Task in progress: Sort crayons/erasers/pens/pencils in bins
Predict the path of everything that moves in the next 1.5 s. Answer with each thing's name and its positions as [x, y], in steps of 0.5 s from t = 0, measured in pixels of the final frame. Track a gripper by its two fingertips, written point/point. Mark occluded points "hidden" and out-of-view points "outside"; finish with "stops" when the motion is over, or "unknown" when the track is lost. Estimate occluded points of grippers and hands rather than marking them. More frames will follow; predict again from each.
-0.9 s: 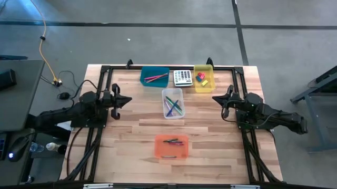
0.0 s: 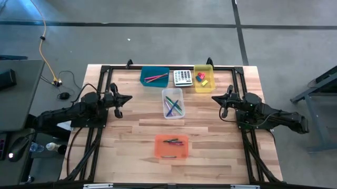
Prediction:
robot's left gripper: [132, 97]/[132, 97] [132, 97]/[132, 97] [132, 97]/[132, 97] [135, 108]/[135, 108]

